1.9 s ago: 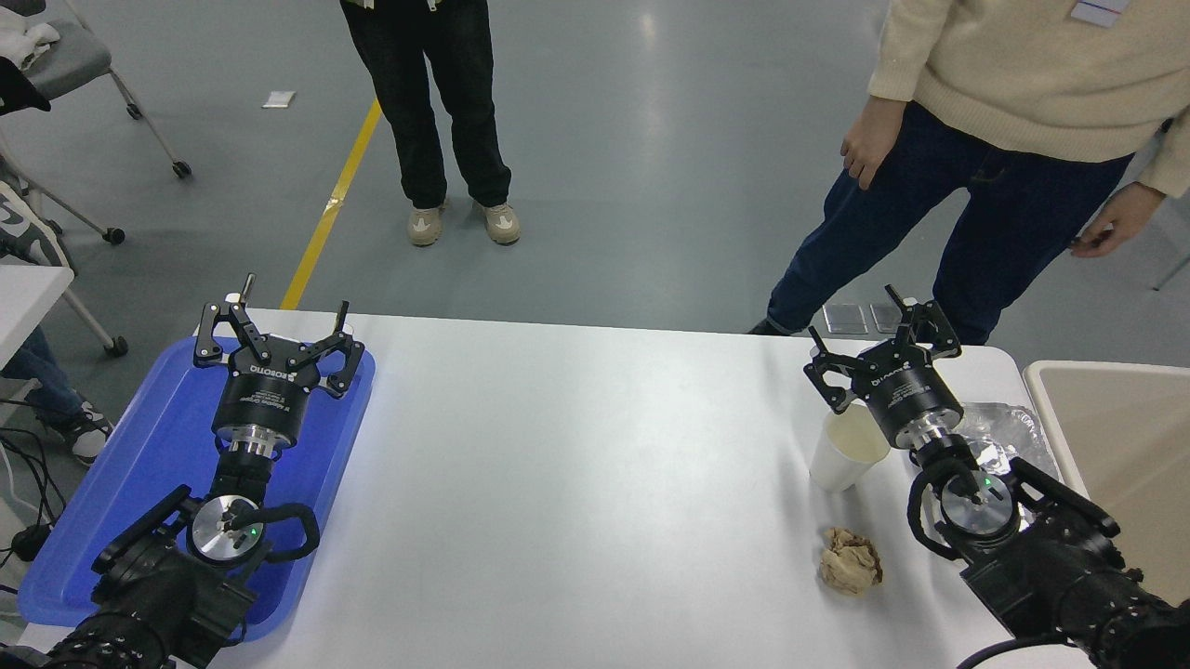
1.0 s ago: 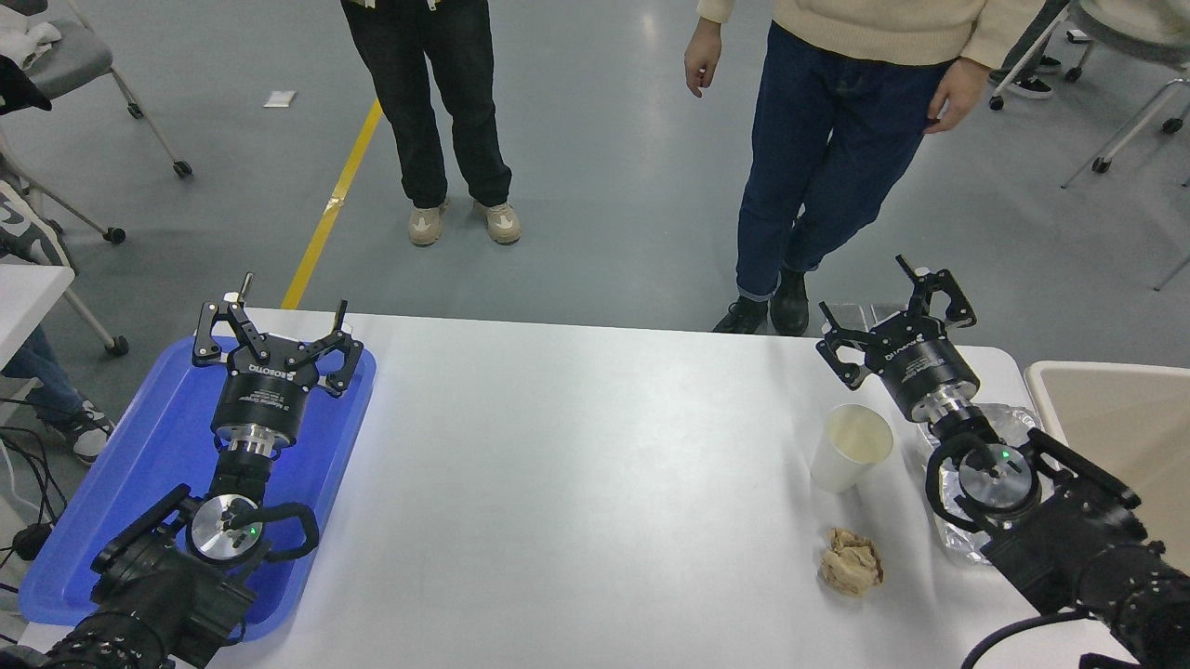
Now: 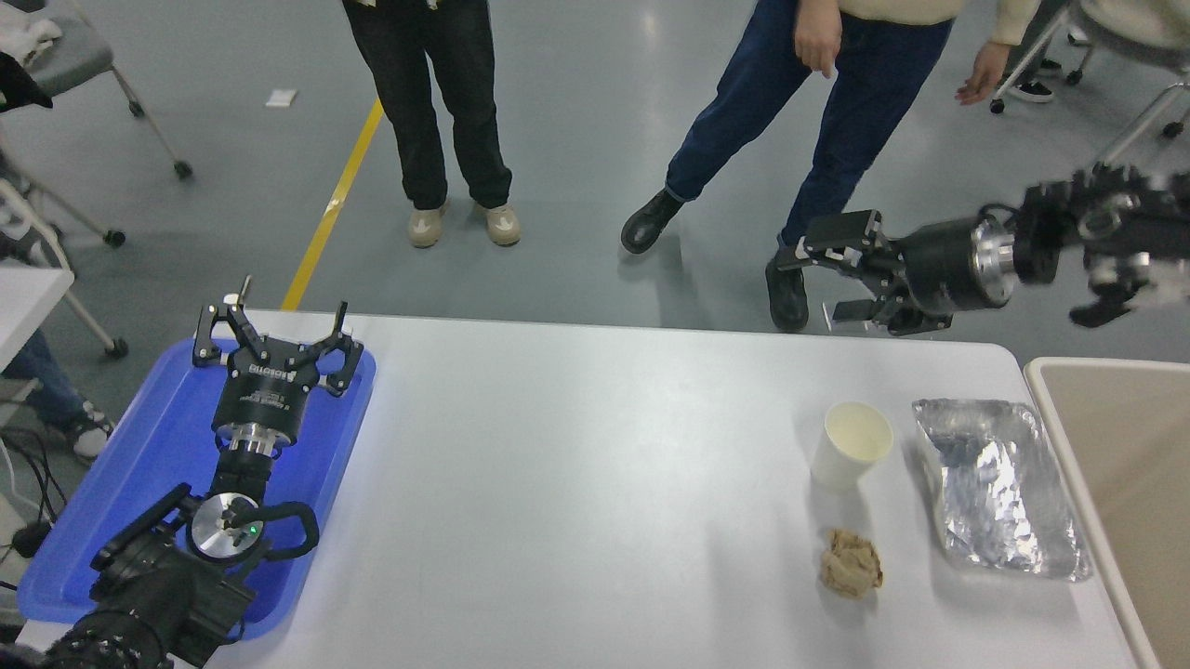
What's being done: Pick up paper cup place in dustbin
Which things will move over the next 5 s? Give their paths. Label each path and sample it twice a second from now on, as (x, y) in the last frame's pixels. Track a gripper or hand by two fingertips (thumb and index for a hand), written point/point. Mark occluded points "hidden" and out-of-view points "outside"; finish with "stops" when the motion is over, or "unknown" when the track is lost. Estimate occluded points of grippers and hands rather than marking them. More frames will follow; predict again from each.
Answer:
white paper cup: (848, 448) (848, 448) (848, 448) (848, 448) (848, 448) (848, 448) (848, 448) (848, 448) (846, 454) (852, 448) (898, 415)
left hand: (833, 61)/(827, 76) (787, 40)/(781, 57) (681, 35)/(676, 49) (634, 13)/(627, 24) (613, 7)/(605, 17) (650, 12)/(644, 23) (680, 8)/(676, 19) (678, 13)/(669, 20) (658, 15)/(648, 19) (660, 12)/(655, 23) (665, 9)/(661, 22)
right hand: (967, 87)/(959, 102) (892, 79)/(884, 96) (871, 64)/(867, 81) (761, 38)/(758, 56) (718, 22)/(715, 41) (784, 25)/(781, 41) (829, 29)/(824, 42) (815, 25)/(809, 40) (788, 13)/(784, 26) (783, 4)/(779, 14) (787, 2)/(782, 11)
robot's right gripper: (782, 243)/(824, 300) (868, 393)/(954, 408) (925, 419)/(1033, 418) (940, 420)/(1049, 410) (928, 371)/(1014, 348) (912, 391)/(988, 373) (867, 415)/(936, 401) (869, 445)/(901, 438) (875, 455)/(875, 455) (875, 450)/(875, 450) (917, 422)/(917, 422)

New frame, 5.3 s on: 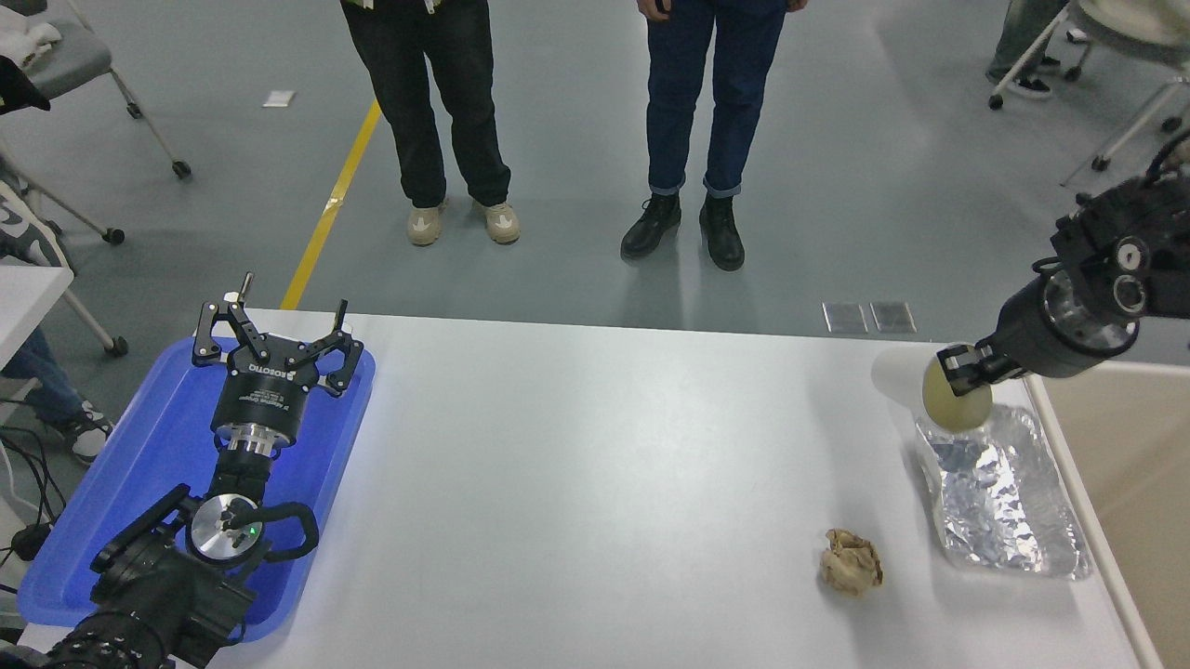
white paper cup: (935, 388) (986, 330) (1064, 303) hidden hidden hidden (1170, 528) hidden hidden hidden hidden
robot's right gripper: (957, 388)/(957, 388) (1022, 327)/(1022, 327) (1110, 302)/(1110, 302) outside outside outside outside (1175, 531)/outside (1105, 466)/(1177, 520) (1079, 400)/(1165, 434) (972, 351)/(1071, 344)

